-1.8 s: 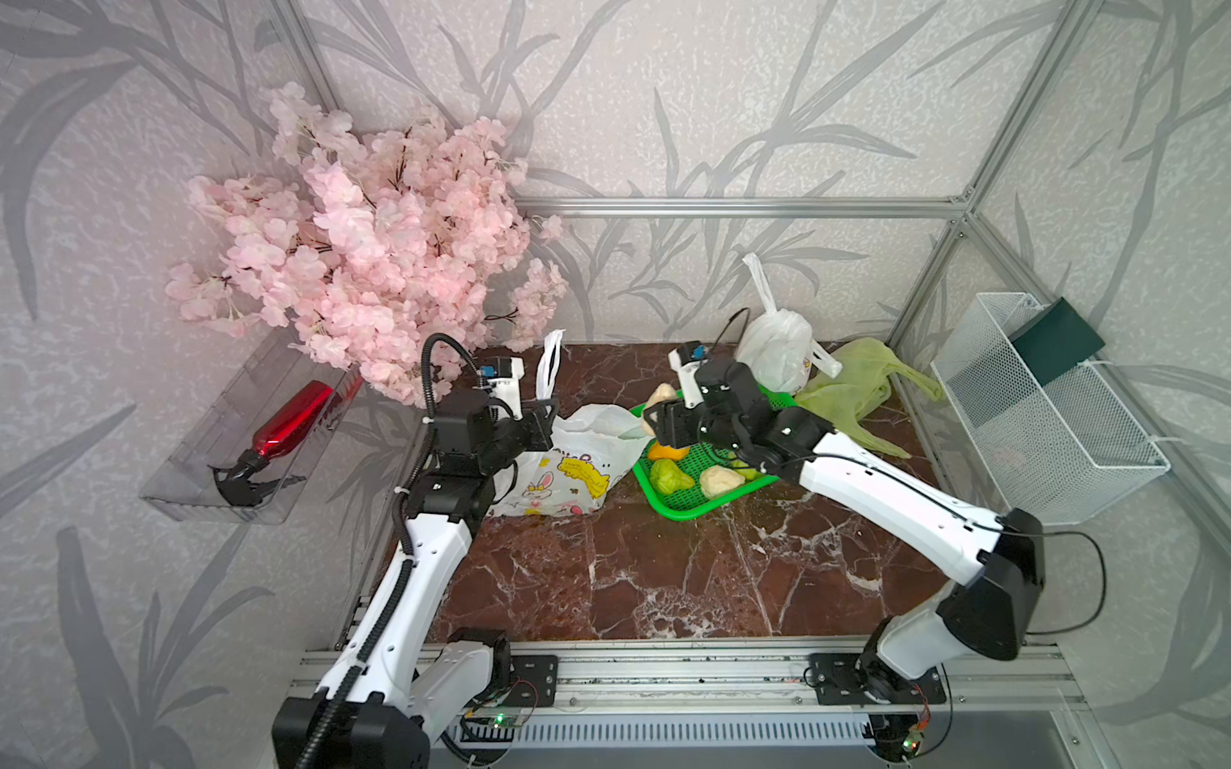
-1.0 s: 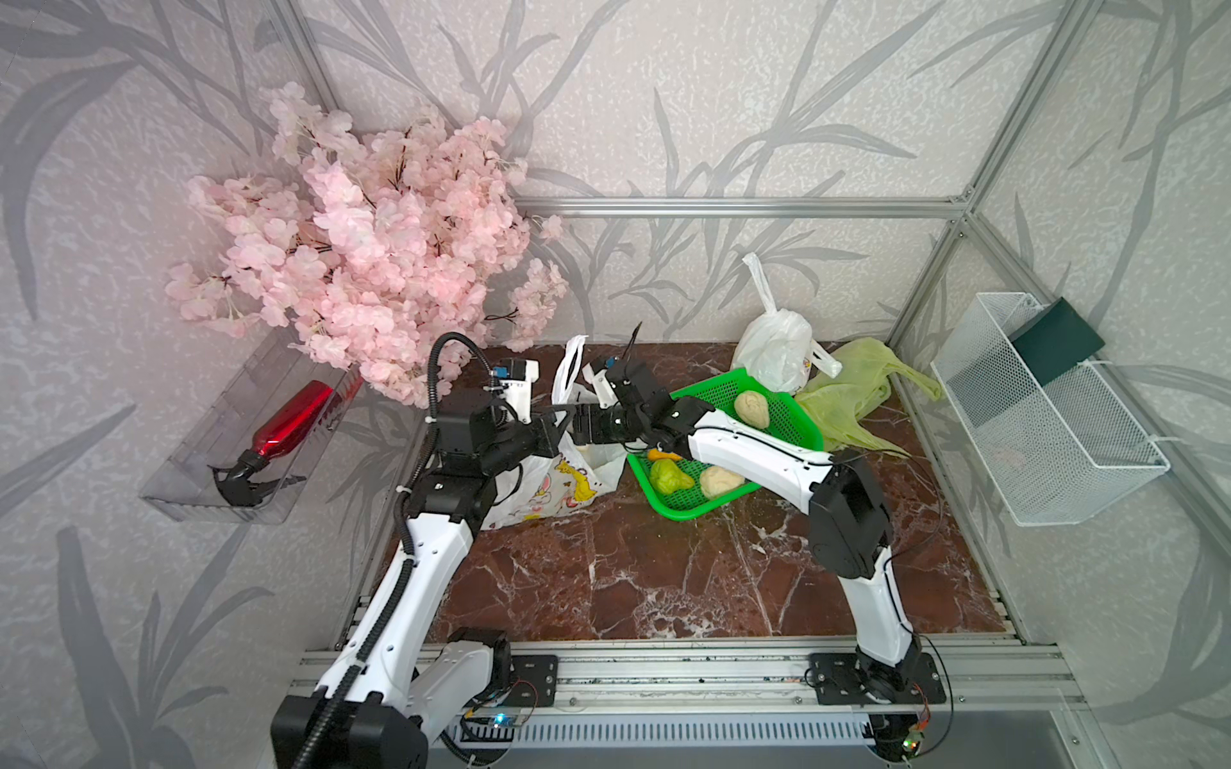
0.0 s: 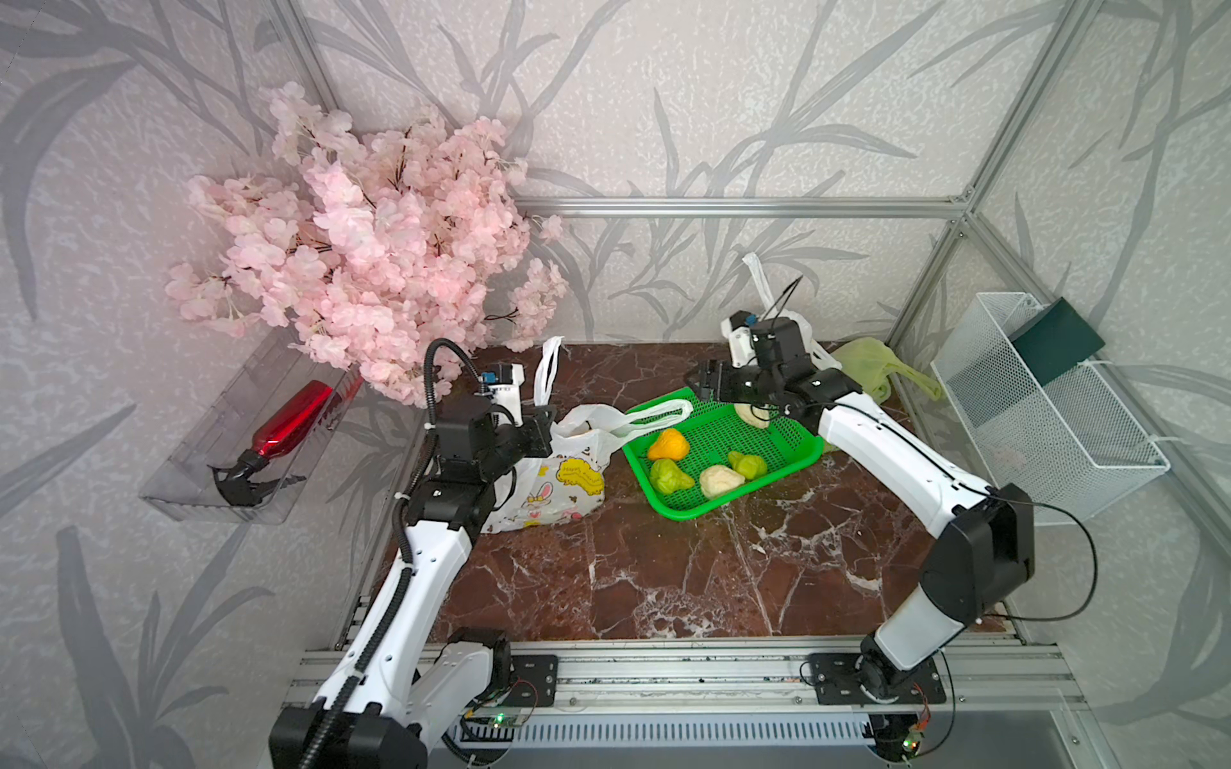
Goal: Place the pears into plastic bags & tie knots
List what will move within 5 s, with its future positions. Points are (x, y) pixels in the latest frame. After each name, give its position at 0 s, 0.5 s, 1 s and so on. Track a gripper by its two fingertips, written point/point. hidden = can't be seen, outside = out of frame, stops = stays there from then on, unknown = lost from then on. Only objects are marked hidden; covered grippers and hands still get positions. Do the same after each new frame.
white printed plastic bag: (558, 471) (556, 473) (554, 475) (554, 476) (551, 478) (548, 481) (550, 481) (549, 481) (567, 476) (604, 486) (636, 504)
orange pear: (667, 446) (666, 445) (666, 444) (667, 419) hidden hidden hidden hidden (589, 473) hidden hidden
robot's left gripper: (553, 409)/(554, 409) (558, 407)/(559, 407) (557, 408)/(558, 408) (562, 407)/(563, 407) (572, 416)/(573, 416) (574, 416)/(574, 416) (564, 413)/(565, 413) (563, 414)/(563, 414) (539, 419)/(540, 419) (585, 417)/(585, 418) (583, 409)/(583, 409)
robot's right gripper: (683, 379)/(713, 381) (676, 425)/(708, 427) (660, 442)/(683, 445) (681, 424)/(704, 423) (609, 417)/(631, 408) (557, 452)/(583, 435) (636, 415)/(671, 407) (654, 407)/(672, 407) (601, 438)/(602, 438) (691, 391)/(691, 391) (704, 420)/(738, 412)

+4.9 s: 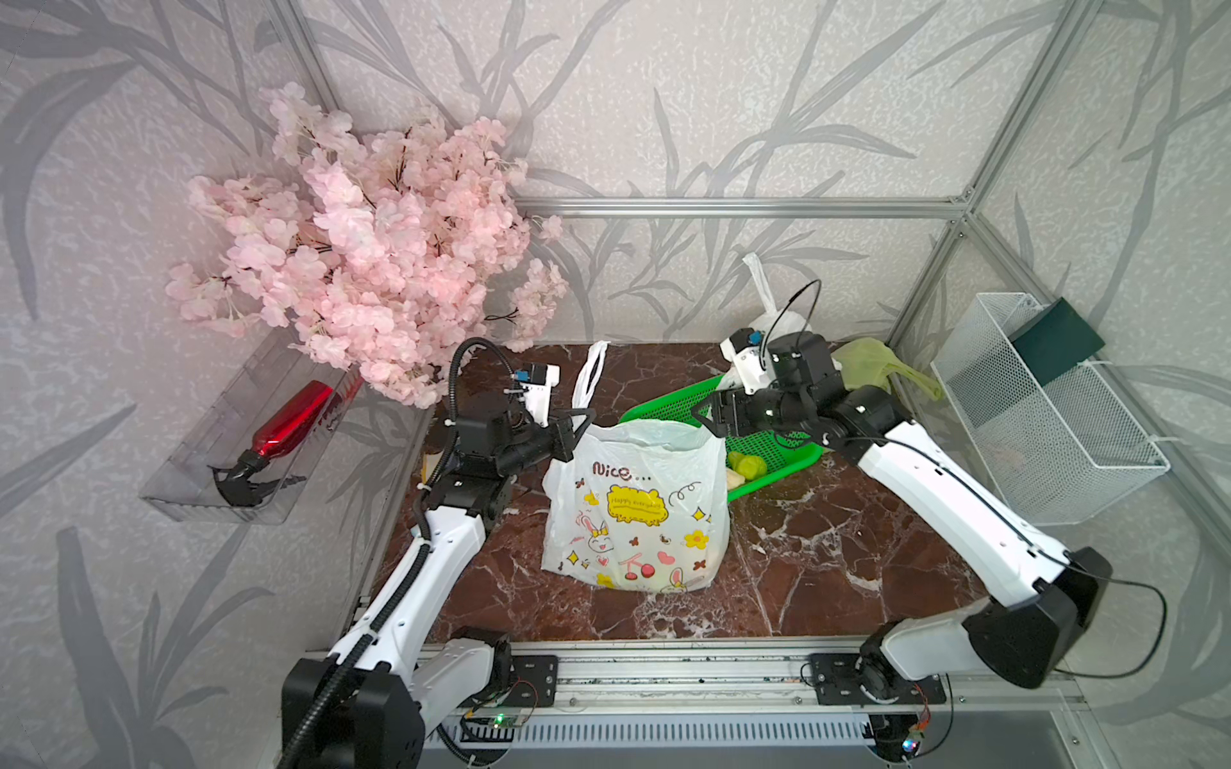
robot's left gripper: (592, 411)/(592, 411) (579, 409)/(579, 409) (579, 414)/(579, 414) (579, 414)/(580, 414) (626, 428)/(626, 428) (645, 434)/(651, 441) (654, 434)/(656, 436) (643, 426)/(644, 427) stops
robot's right gripper: (693, 409)/(721, 403) (707, 456)/(741, 444) (692, 438)/(717, 422) (693, 434)/(697, 431) (669, 436)/(670, 436) (651, 455)/(651, 455) (642, 459)/(646, 450) (670, 386)/(684, 390) (648, 385)/(660, 393) (644, 378)/(657, 388) (645, 379)/(649, 382)

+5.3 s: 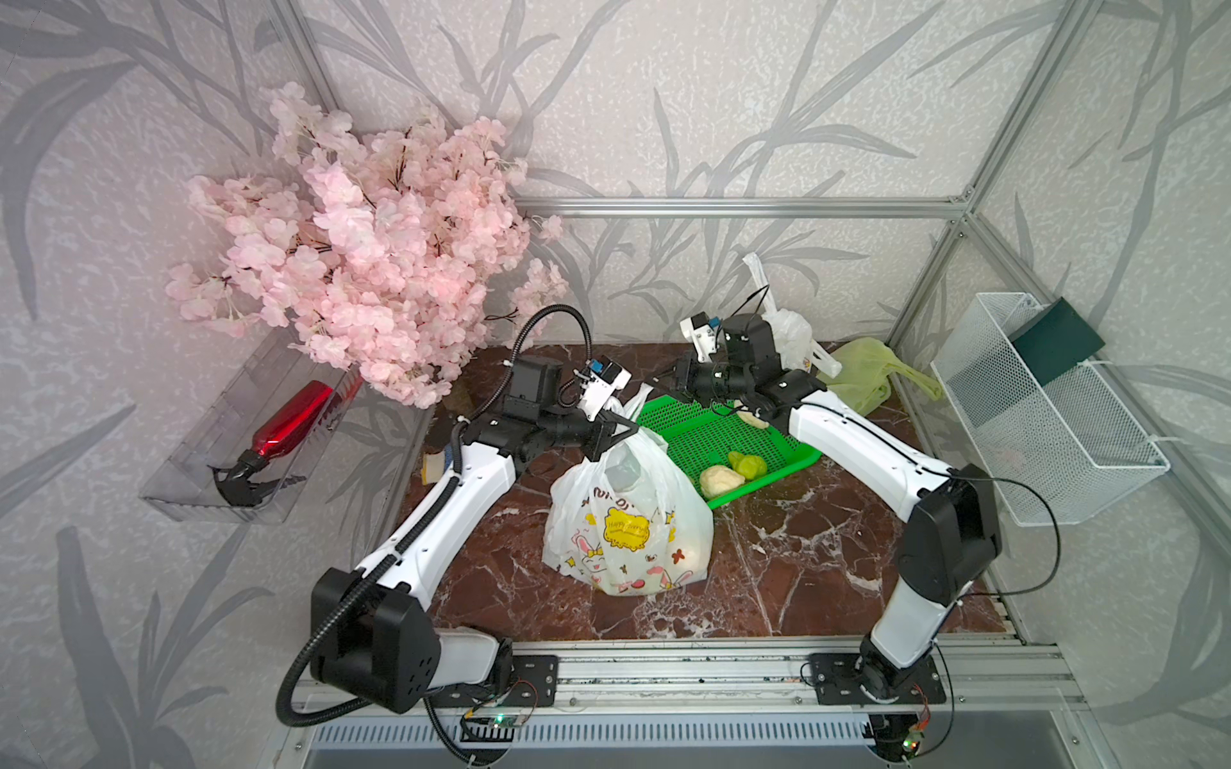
white printed plastic bag: (629, 513) (628, 517) (627, 519) (627, 519) (627, 523) (627, 522) (627, 523) (621, 520) (596, 493) (587, 481) (584, 475)
robot's left gripper: (636, 427)/(637, 428) (623, 436)/(625, 437) (626, 439)/(626, 440) (620, 443)/(627, 448) (627, 447)/(628, 449) (626, 444)/(626, 444) (626, 443)/(627, 443) (604, 457)/(614, 465) (614, 462)/(623, 472) (551, 407)/(569, 416) (576, 438)/(585, 439)
robot's right gripper: (646, 378)/(646, 378) (659, 399)/(659, 399) (611, 488)/(611, 488) (622, 476)/(622, 476) (612, 492)/(612, 492) (638, 464)/(653, 434) (619, 476)/(630, 454) (616, 447)/(616, 447) (584, 415)/(584, 415) stops

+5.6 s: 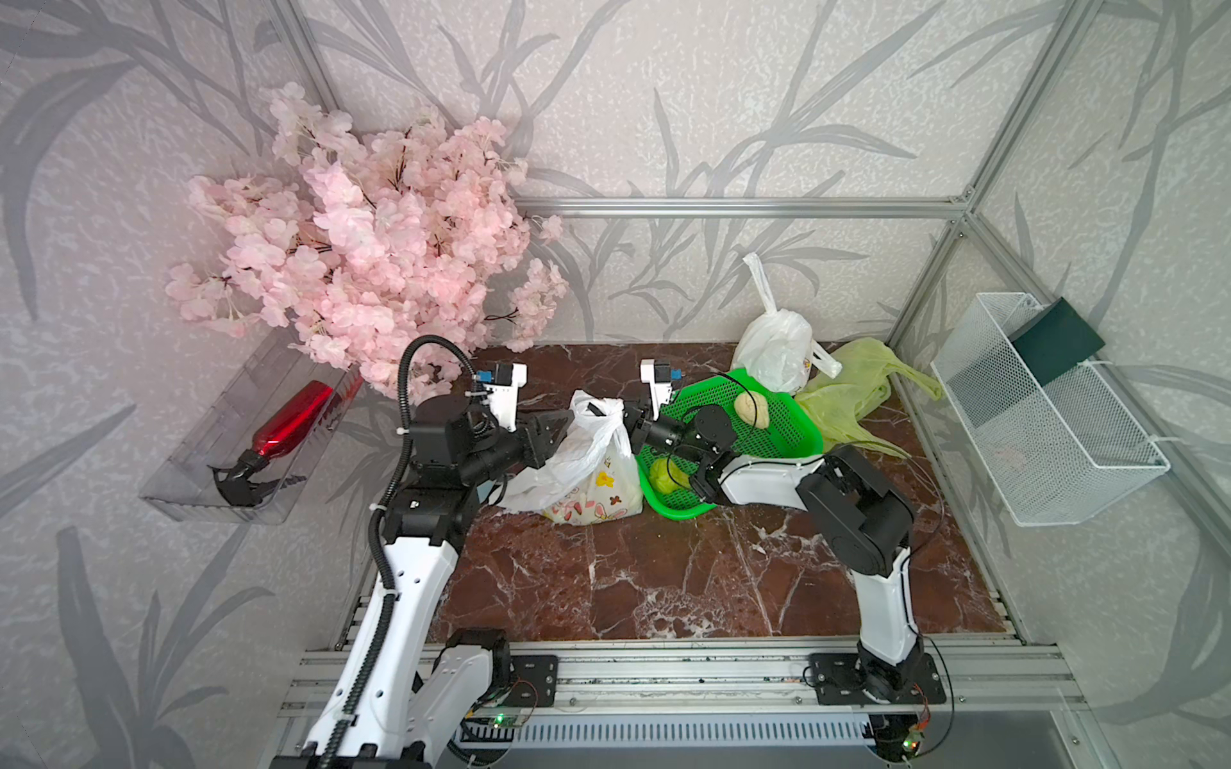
robot's left gripper: (558, 412)/(571, 414) (583, 409)/(593, 409) (571, 429)/(584, 431) (562, 416)/(579, 420) (567, 400)/(579, 405) (576, 411)/(588, 417) (577, 416)/(588, 421) (577, 414)/(588, 419) stops

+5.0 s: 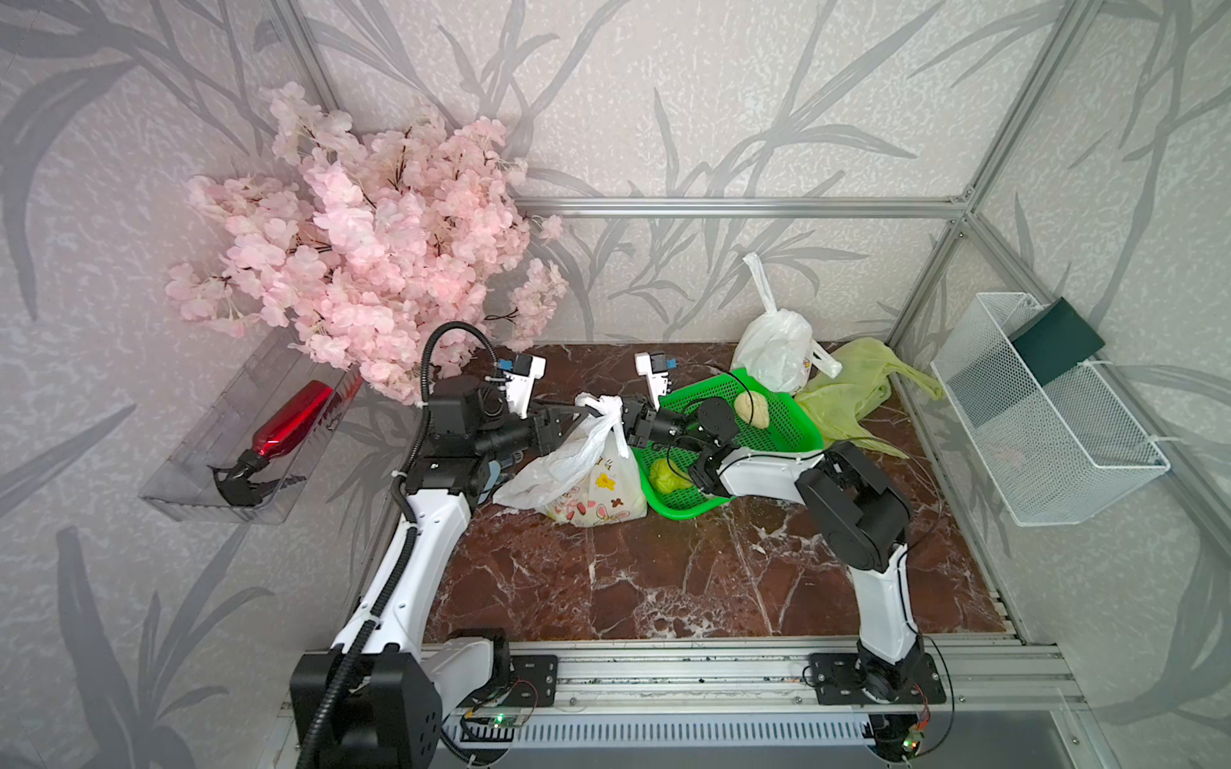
white printed plastic bag: (581, 469) (581, 468) (581, 467) (581, 470) (581, 471) (580, 471) (575, 471) (575, 471) (575, 471) (577, 479) (581, 515)
robot's left gripper: (575, 406)/(585, 411) (579, 409)/(579, 409) (564, 404)/(572, 407) (581, 402)/(596, 410) (595, 414)/(601, 418) (591, 414)/(591, 414) (570, 399)/(570, 399) (569, 397)/(570, 397) (569, 395)/(570, 396) (535, 408)/(536, 408) (498, 463)/(499, 463)
robot's right gripper: (587, 406)/(587, 406) (588, 405)/(588, 405) (598, 402)/(598, 402) (595, 409)/(595, 409) (592, 407)/(592, 406) (597, 405)/(596, 403) (614, 407)/(624, 408) (554, 448)/(578, 445) (557, 448)/(571, 448) (618, 490)/(619, 490) (696, 514)/(697, 514)

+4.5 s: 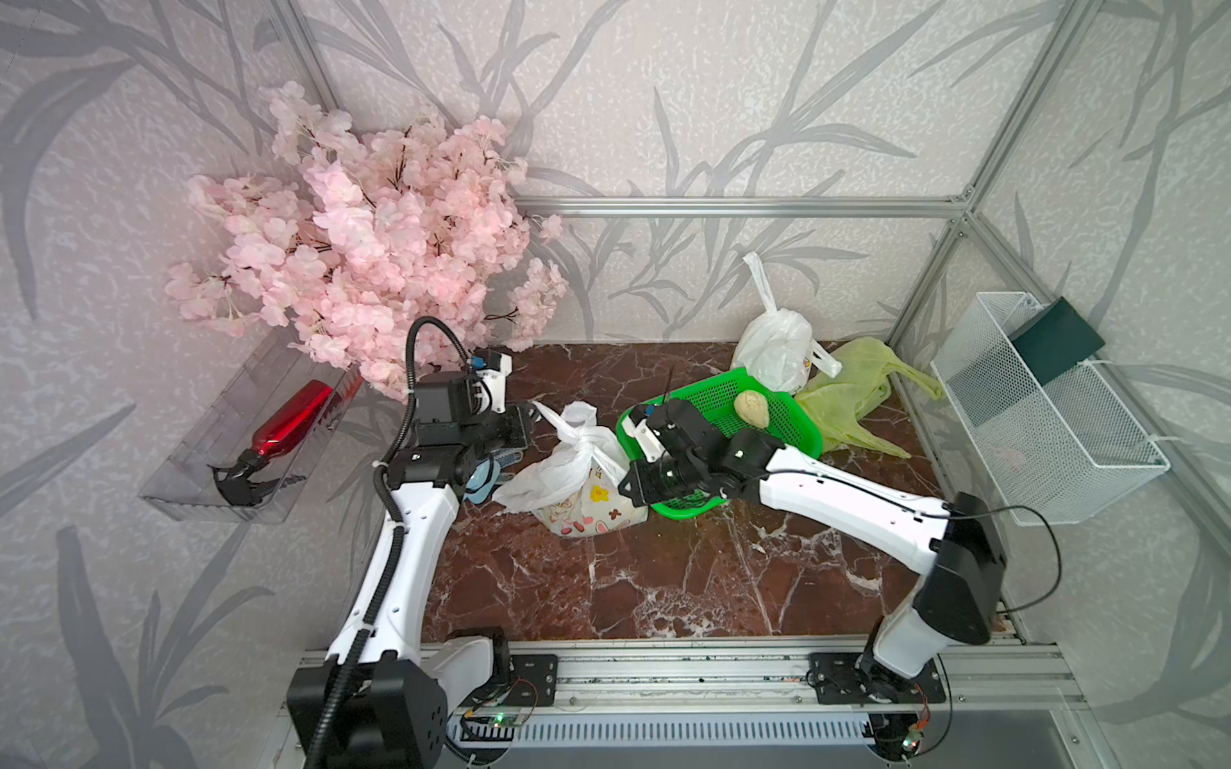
white printed plastic bag: (577, 479) (581, 515) (581, 517) (579, 517) (557, 458) (555, 429) (545, 396) stops
green plastic basket: (714, 444) (714, 444) (714, 444) (714, 444) (714, 444) (691, 453) (680, 475) (673, 444) stops
green pear: hidden (669, 477) (669, 477) (669, 477) (669, 477) (664, 482) (667, 518) (665, 496) stops
beige pear: hidden (716, 481) (716, 481) (716, 481) (716, 481) (713, 477) (657, 481) (648, 465) stops
green pear: hidden hidden (744, 463) (744, 463) (744, 463) (728, 449) (689, 436) (664, 406) stops
beige pear: (752, 409) (752, 409) (752, 409) (752, 409) (752, 409) (719, 409) (701, 469) (689, 436) stops
yellow-green plastic bag: (858, 392) (858, 392) (858, 392) (858, 392) (858, 392) (858, 392) (858, 392) (858, 393) (858, 398) (864, 400) (735, 408)
robot's left gripper: (535, 408)/(536, 408) (498, 463)/(499, 463) (534, 447)/(562, 447) (560, 477)/(602, 502) (554, 449)/(554, 449) (556, 407)/(557, 407) (544, 368)/(544, 368) (540, 362)/(559, 367) (516, 357)/(565, 358) (574, 410)/(602, 414) (571, 425)/(598, 428)
robot's right gripper: (618, 490)/(618, 490) (696, 514)/(697, 514) (713, 503)/(736, 507) (726, 496)/(751, 504) (737, 493)/(765, 511) (727, 482)/(740, 491) (732, 474)/(738, 475) (722, 427)/(748, 430) (805, 419)/(844, 423) (807, 426)/(809, 426) (701, 409)/(703, 408)

